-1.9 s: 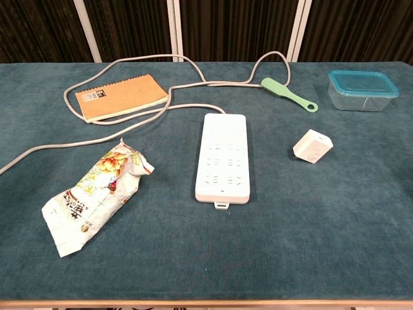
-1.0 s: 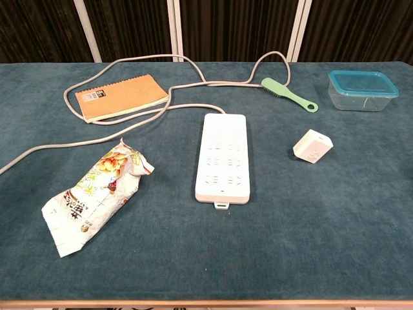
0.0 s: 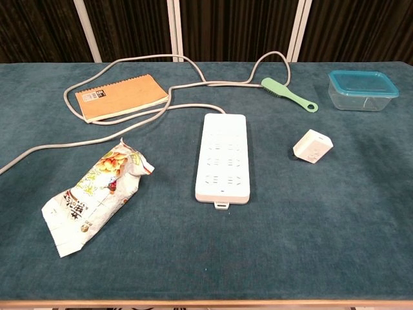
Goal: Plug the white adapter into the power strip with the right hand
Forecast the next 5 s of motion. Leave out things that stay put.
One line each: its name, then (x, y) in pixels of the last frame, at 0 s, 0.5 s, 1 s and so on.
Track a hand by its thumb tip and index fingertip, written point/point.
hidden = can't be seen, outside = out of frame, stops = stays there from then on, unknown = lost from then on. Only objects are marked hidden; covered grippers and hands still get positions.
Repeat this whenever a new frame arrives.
white adapter: (313, 146) (313, 146) (313, 146) (313, 146) (313, 146) (313, 146) (310, 147) (305, 134) (295, 129) (281, 119) (268, 121)
black robot hand: outside (363, 148)/(356, 112) (341, 152)/(337, 123) (321, 154)/(319, 132) (314, 153)/(313, 133) (311, 150)/(311, 132) (307, 150)/(310, 133) (304, 138)/(304, 120) (295, 133)/(291, 115) (277, 124)/(276, 106) (263, 126)/(264, 108)

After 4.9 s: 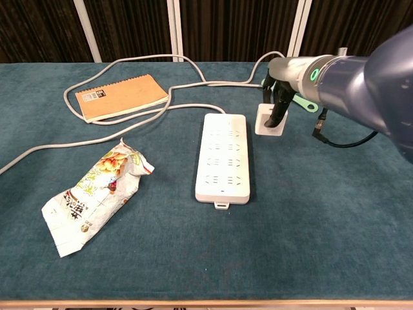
white adapter: (271, 119) (258, 126) (248, 131) (245, 130) (245, 130) (246, 133) (245, 135) (241, 135) (237, 136) (239, 137) (241, 138)
black robot hand: (266, 125)/(267, 107) (252, 131)/(252, 113) (242, 135)/(242, 117) (239, 135)/(239, 116) (239, 135)/(239, 116) (240, 138)/(239, 119) (240, 140)/(239, 120) (235, 141)/(234, 122) (232, 142)/(231, 122) (233, 143)/(232, 123) (235, 144)/(234, 123)

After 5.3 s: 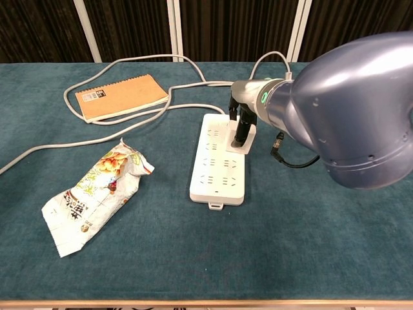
black robot hand: (234, 145)/(233, 123) (237, 150)/(233, 126) (241, 145)/(235, 124) (263, 124)/(256, 110) (286, 86)/(282, 80) (279, 85)/(282, 85) (275, 91)/(277, 90) (264, 106)/(266, 104) (249, 120)/(251, 118) (231, 122)/(234, 120) (230, 128)/(232, 126)

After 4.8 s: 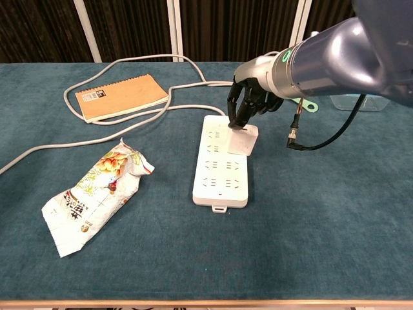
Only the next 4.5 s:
black robot hand: (230, 126)/(233, 124) (228, 132)/(230, 130) (224, 133)/(226, 130) (220, 134)/(222, 130) (220, 133)/(222, 130) (221, 134)/(223, 132) (224, 128)/(227, 126) (232, 99)/(234, 96) (301, 68)/(294, 28) outside

